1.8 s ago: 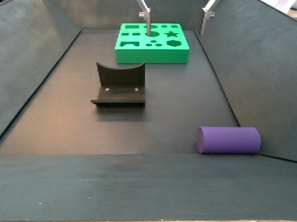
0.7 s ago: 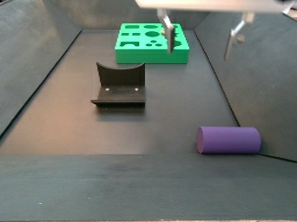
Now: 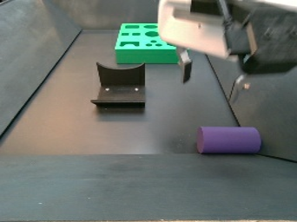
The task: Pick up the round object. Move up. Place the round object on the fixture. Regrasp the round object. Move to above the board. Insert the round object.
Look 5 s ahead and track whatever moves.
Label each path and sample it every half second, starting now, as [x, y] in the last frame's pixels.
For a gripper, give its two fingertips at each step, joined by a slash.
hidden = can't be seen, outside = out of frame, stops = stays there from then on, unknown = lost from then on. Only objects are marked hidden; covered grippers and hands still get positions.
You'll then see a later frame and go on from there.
purple cylinder: [229, 140] [229, 140] [229, 140] [229, 140] [227, 136] [226, 135] [226, 134] [226, 134] [225, 130] [224, 125] [225, 118]
gripper: [187, 83]/[229, 99] [196, 103]/[234, 125] [191, 111]/[227, 134] [189, 116]/[217, 142] [195, 117]/[213, 144] [199, 117]/[208, 145] [204, 121]/[206, 149] [202, 120]/[206, 147] [204, 126]/[207, 139] [206, 123]/[209, 135] [204, 119]/[207, 131]

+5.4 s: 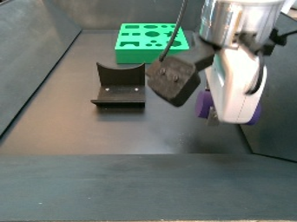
purple cylinder: [228, 108] [237, 89] [245, 69] [254, 50] [213, 19] [182, 7] [158, 4] [142, 10] [127, 17] [121, 30] [121, 46]
gripper: [207, 108]/[211, 120] [211, 94]/[214, 106] [216, 77]/[220, 90] [222, 55]/[228, 66] [188, 28]/[199, 36] [162, 15]/[176, 22] [136, 11]/[155, 17] [123, 27]/[142, 33] [113, 28]/[133, 29] [108, 29]/[128, 28] [113, 56]/[130, 55]

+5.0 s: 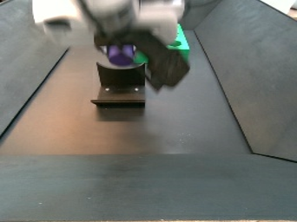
purple cylinder: [121, 46] [122, 57] [122, 69] [123, 76] stops
gripper: [113, 56]/[130, 55] [114, 80]/[129, 80] [112, 90]/[127, 89] [100, 79]/[135, 79] [96, 58]/[133, 58] [94, 35]/[133, 33] [97, 8]/[136, 5] [97, 9]/[136, 5] [97, 10]/[136, 6] [97, 8]/[138, 5] [96, 6]/[138, 4]

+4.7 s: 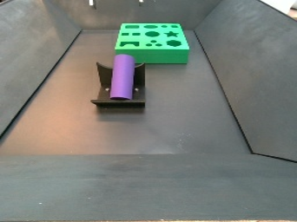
purple cylinder: [123, 77] [123, 77] [123, 77] [123, 77] [123, 77] [123, 77] [115, 61] [107, 34] [103, 11] hidden hidden
gripper: [97, 7]/[138, 5] [96, 6]/[138, 3] [102, 32]/[141, 29] [105, 59]/[140, 56] [105, 75]/[138, 72] [105, 75]/[138, 73] [109, 61]/[124, 61] [101, 31]/[118, 32] outside outside outside

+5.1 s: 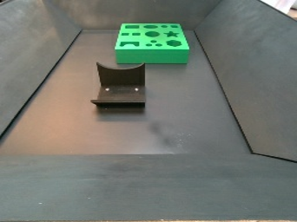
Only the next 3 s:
purple cylinder: hidden hidden hidden [146, 0] [146, 5] [147, 12] [149, 19]
gripper: outside outside outside outside outside [139, 1]/[151, 2] [143, 13]/[154, 13]

